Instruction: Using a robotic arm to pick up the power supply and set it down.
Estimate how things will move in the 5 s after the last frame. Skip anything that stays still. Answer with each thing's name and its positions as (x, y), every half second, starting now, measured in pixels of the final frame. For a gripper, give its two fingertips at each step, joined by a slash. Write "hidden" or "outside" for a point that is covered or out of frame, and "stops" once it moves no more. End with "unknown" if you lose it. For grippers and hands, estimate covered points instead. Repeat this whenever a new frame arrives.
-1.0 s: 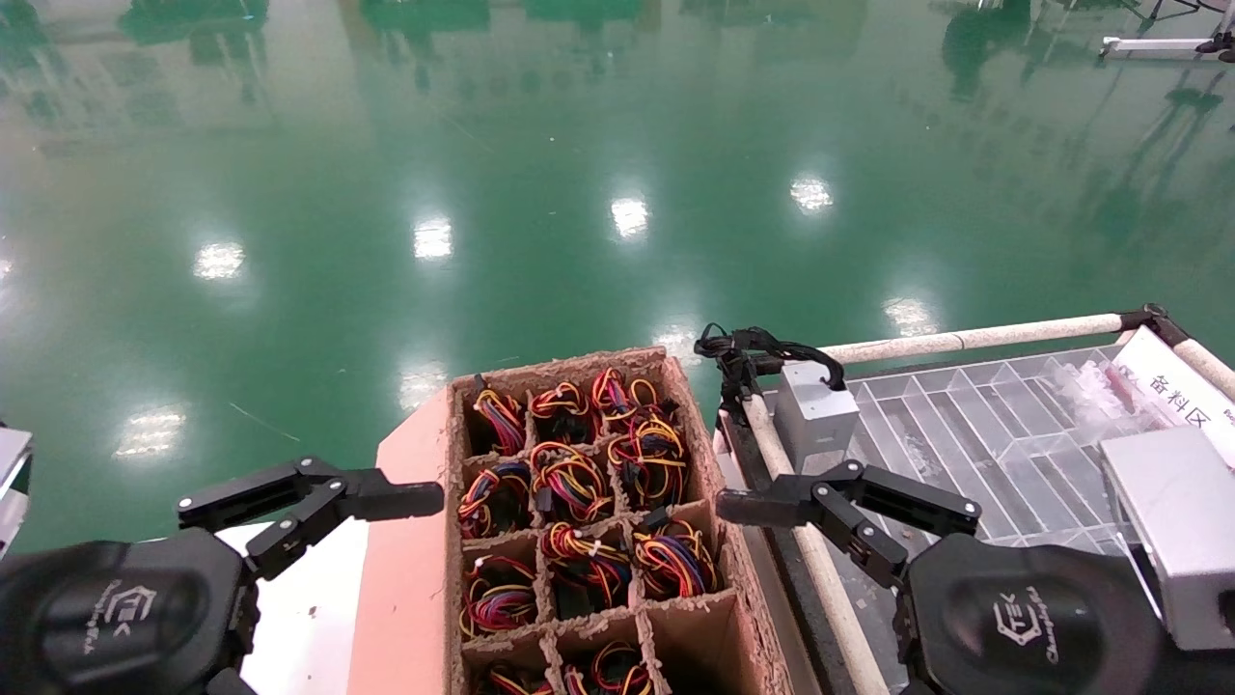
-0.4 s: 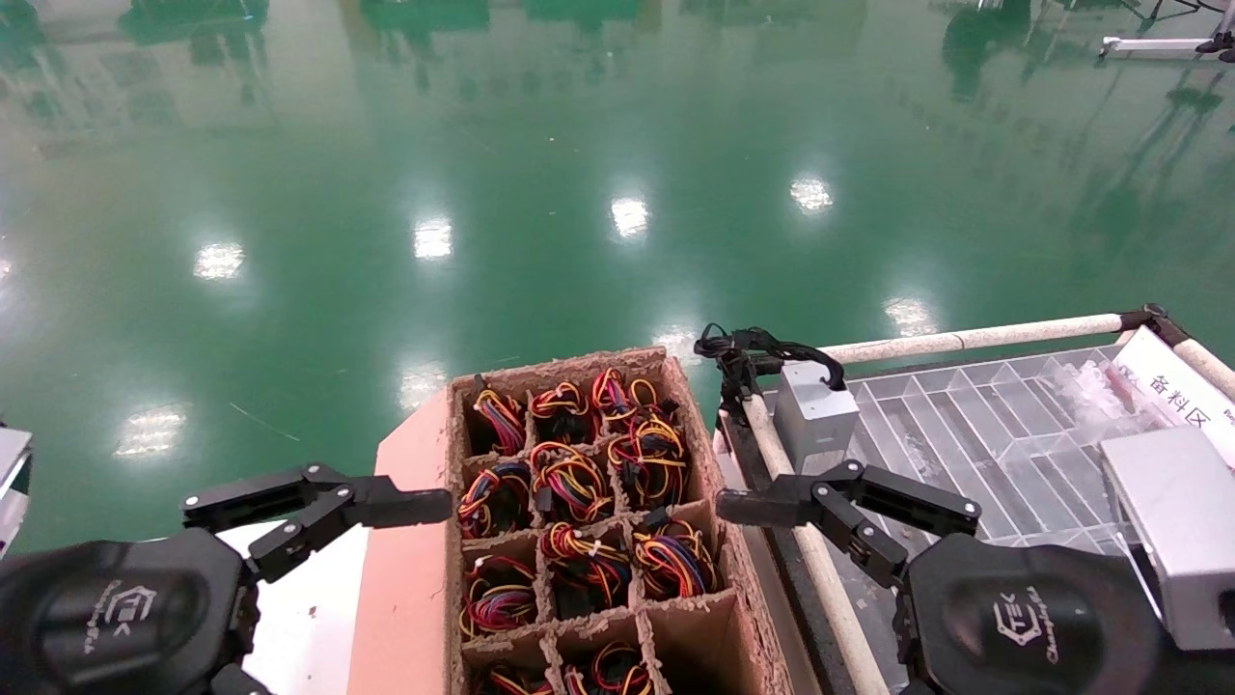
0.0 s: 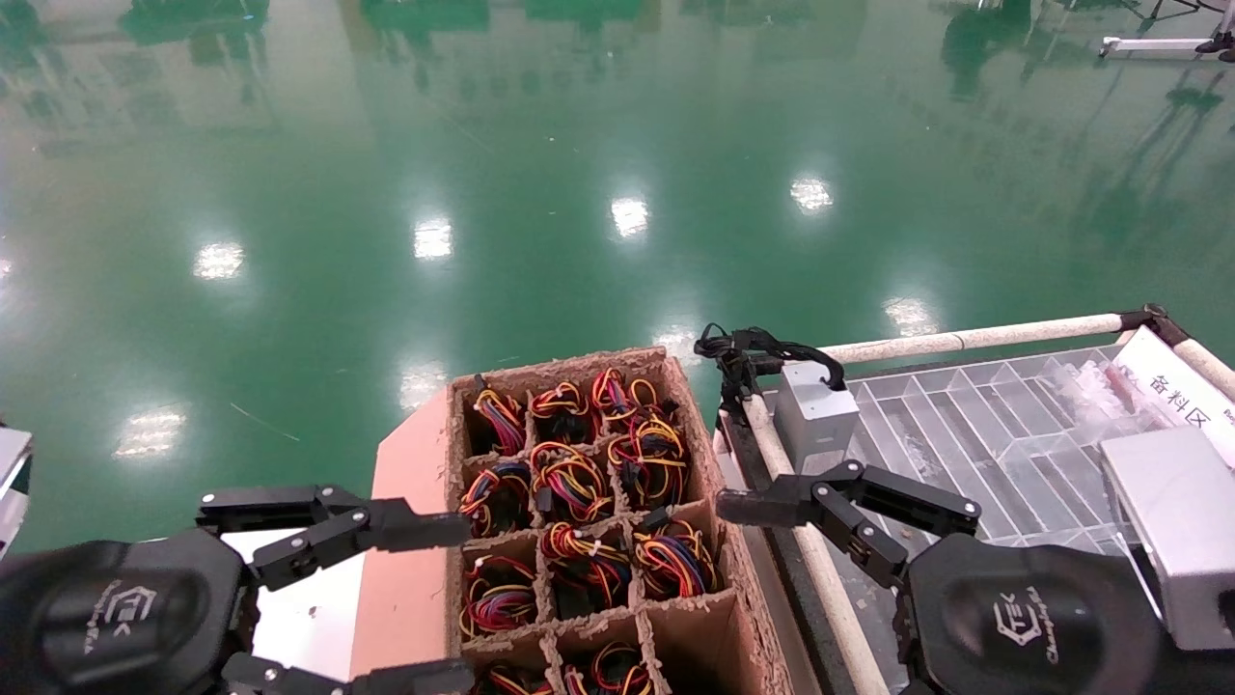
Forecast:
grey power supply with coloured cables: (671, 573) (671, 573) (671, 573) (671, 573) (671, 573) (671, 573) (668, 569) (668, 490) (685, 402) (807, 382) (880, 430)
left gripper: (469, 527)/(473, 676) (477, 568)/(481, 622) (479, 585)/(481, 602) (476, 566)/(478, 625) (473, 548)/(476, 648) (467, 525)/(471, 680) (448, 502)/(411, 693) (442, 498)/(399, 693) stops
right gripper: (716, 506)/(754, 693) (718, 500)/(745, 693) (731, 510)/(695, 643) (705, 520)/(677, 622) (679, 530)/(660, 602) (660, 541)/(646, 583) (662, 541)/(656, 556) (660, 373)/(654, 390) (670, 243)/(664, 261) (805, 228)/(799, 247) (886, 295)/(882, 315)

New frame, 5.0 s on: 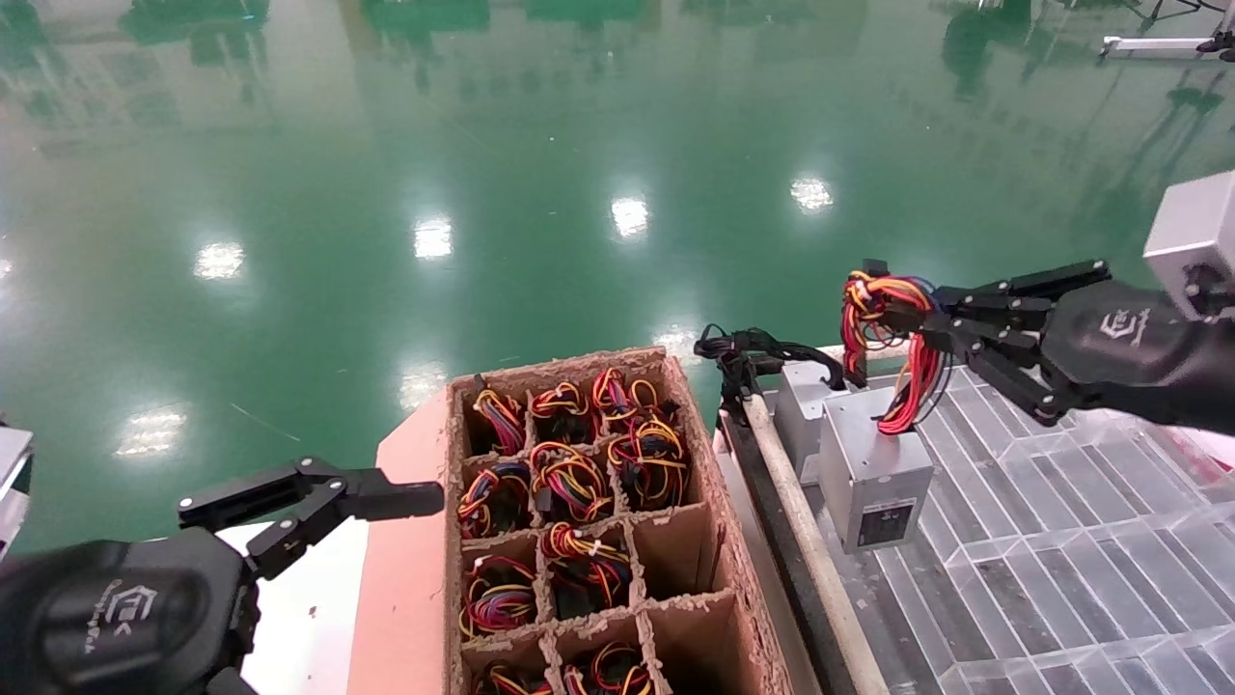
grey power supply with coloured cables: (880, 430) (873, 439) (866, 451) (855, 471) (858, 474) (872, 486) (869, 488) (856, 497) (846, 505) stops
right gripper: (886, 295)/(882, 315) (877, 316)/(872, 333) (867, 338)/(861, 354) (855, 365)/(849, 380) (868, 377)/(862, 392) (893, 398)/(888, 413) (901, 391)/(867, 415) (920, 380)/(876, 435) (921, 365)/(875, 451) (884, 356)/(839, 464) (853, 361)/(810, 483)

